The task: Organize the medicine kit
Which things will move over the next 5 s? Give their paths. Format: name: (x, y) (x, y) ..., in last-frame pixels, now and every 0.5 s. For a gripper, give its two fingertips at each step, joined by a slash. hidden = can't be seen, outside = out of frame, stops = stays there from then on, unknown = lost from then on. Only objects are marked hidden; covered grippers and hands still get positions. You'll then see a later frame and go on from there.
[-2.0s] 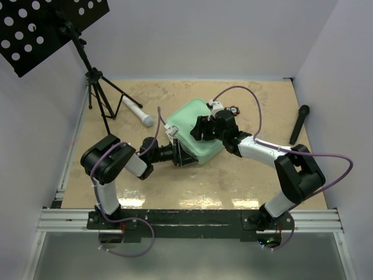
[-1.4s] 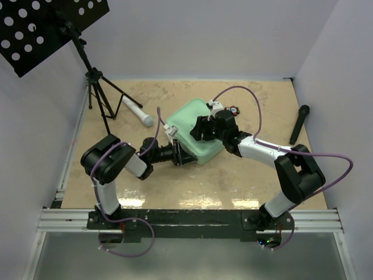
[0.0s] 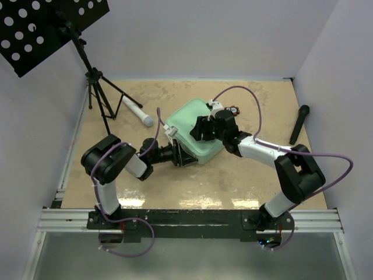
mint green medicine kit case: (196, 131) (196, 131) (196, 131) (196, 131) (196, 131) (196, 132) (196, 134) (198, 137) (198, 137) (197, 139) (195, 139)
robot's left gripper: (195, 156)/(197, 158) (195, 156)/(196, 157) (196, 157)/(196, 157) (195, 156)/(196, 157) (195, 156)/(196, 156) (196, 157)/(196, 157) (192, 160)/(192, 160) (188, 164)/(188, 164) (187, 165)/(187, 165) (187, 168)/(187, 168) (186, 168)/(186, 168)
robot's right gripper: (190, 133)/(200, 132) (190, 133)/(200, 132) (190, 133)/(200, 132) (190, 134)/(200, 132) (190, 133)/(200, 132) (190, 133)/(200, 132) (194, 133)/(207, 133) (210, 126)/(226, 128) (211, 125)/(227, 128) (221, 129)/(237, 132) (218, 135)/(234, 138)

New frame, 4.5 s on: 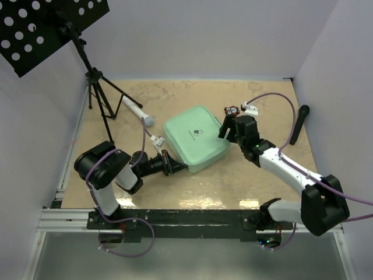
mint green medicine kit case: (197, 139) (195, 139) (193, 139) (192, 138) (194, 138) (193, 140) (192, 141) (192, 141) (198, 142) (202, 143) (205, 144)
robot's right gripper: (221, 129)/(237, 132) (218, 135)/(234, 138) (222, 133)/(224, 133) (222, 134)/(222, 134) (223, 135)/(224, 135) (221, 136)/(222, 137) (211, 109)/(224, 112) (198, 114)/(210, 113) (205, 114)/(205, 114) (224, 121)/(224, 121) (224, 121)/(224, 121)

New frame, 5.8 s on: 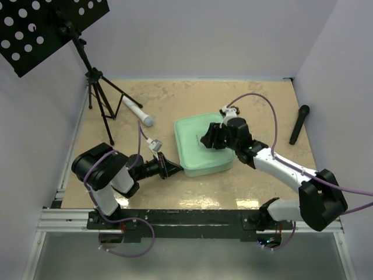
mint green medicine kit case: (205, 145) (205, 145) (205, 145) (205, 145) (202, 146) (203, 148) (203, 148) (202, 148) (202, 148) (203, 151) (204, 154)
robot's left gripper: (182, 170)/(182, 170) (183, 166)/(183, 166) (184, 167)/(184, 167) (184, 169)/(184, 169) (187, 174)/(187, 174) (188, 176)/(188, 176) (187, 176)/(187, 176) (186, 175)/(186, 175) (186, 175)/(186, 175) (189, 181)/(189, 181) (192, 185)/(192, 185)
robot's right gripper: (201, 139)/(210, 138) (203, 149)/(212, 147) (203, 156)/(212, 155) (201, 152)/(210, 152) (199, 149)/(208, 150) (207, 132)/(220, 134) (213, 133)/(230, 135) (220, 134)/(220, 135) (219, 134)/(220, 134) (219, 136)/(221, 136) (220, 138)/(225, 140)

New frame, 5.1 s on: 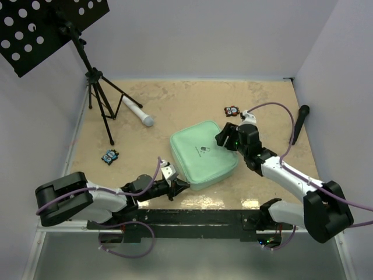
mint green medicine kit case: (204, 155) (203, 154) (203, 150) (203, 144) (203, 139) (205, 135) (206, 134) (206, 134) (205, 135) (204, 136) (203, 138)
robot's left gripper: (190, 185)/(190, 185) (187, 182)/(187, 182) (182, 174)/(182, 174) (175, 161)/(175, 161) (173, 150)/(173, 150) (175, 144)/(175, 144) (175, 144)/(175, 144) (175, 144)/(175, 144) (175, 144)/(175, 144) (174, 148)/(174, 148) (175, 156)/(175, 156)
robot's right gripper: (216, 137)/(227, 139) (196, 119)/(208, 118) (192, 113)/(204, 112) (197, 113)/(209, 112) (209, 127)/(225, 127) (218, 130)/(232, 134) (230, 131)/(243, 136) (234, 138)/(243, 143) (231, 143)/(232, 143) (228, 142)/(228, 142) (228, 142)/(228, 142)

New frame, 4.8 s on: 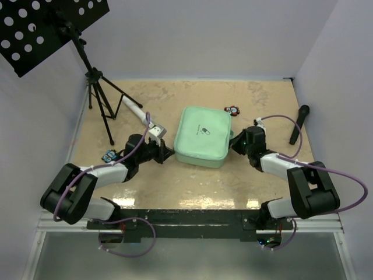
mint green medicine kit case: (203, 137) (203, 140) (204, 144) (204, 147) (204, 150) (206, 152) (207, 153) (207, 151) stops
robot's left gripper: (174, 152)/(174, 152) (178, 160)/(178, 160) (180, 168)/(180, 168) (183, 175)/(183, 175) (189, 182)/(189, 182) (192, 184)/(192, 184) (195, 186)/(195, 186) (189, 179)/(189, 179) (187, 177)/(187, 177) (182, 174)/(182, 174) (182, 173)/(182, 173)
robot's right gripper: (228, 142)/(228, 142) (229, 141)/(229, 141) (229, 142)/(229, 142) (229, 142)/(229, 142) (229, 143)/(229, 143) (231, 143)/(231, 143) (232, 142)/(232, 142) (232, 137)/(239, 141) (206, 127)/(216, 127) (172, 139)/(185, 135) (176, 139)/(187, 136)

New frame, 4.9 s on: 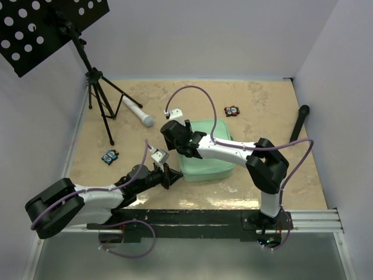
mint green medicine kit case: (206, 150) (205, 150) (204, 149) (203, 149) (200, 147) (199, 145) (202, 142) (206, 140) (207, 147) (206, 149) (205, 144)
robot's left gripper: (182, 173)/(182, 173) (180, 172)/(180, 172) (178, 170)/(178, 170) (176, 168)/(176, 168) (172, 167)/(172, 167) (176, 169)/(176, 169) (186, 169)/(186, 169) (194, 166)/(194, 166) (187, 172)/(187, 172) (175, 162)/(175, 162) (173, 148)/(173, 148)
robot's right gripper: (173, 140)/(186, 136) (181, 136)/(182, 136) (181, 135)/(182, 135) (182, 131)/(182, 131) (181, 128)/(181, 128) (180, 126)/(180, 126) (181, 125)/(181, 125) (183, 124)/(183, 124) (190, 124)/(195, 124) (198, 115)/(207, 114) (192, 120)/(202, 117)

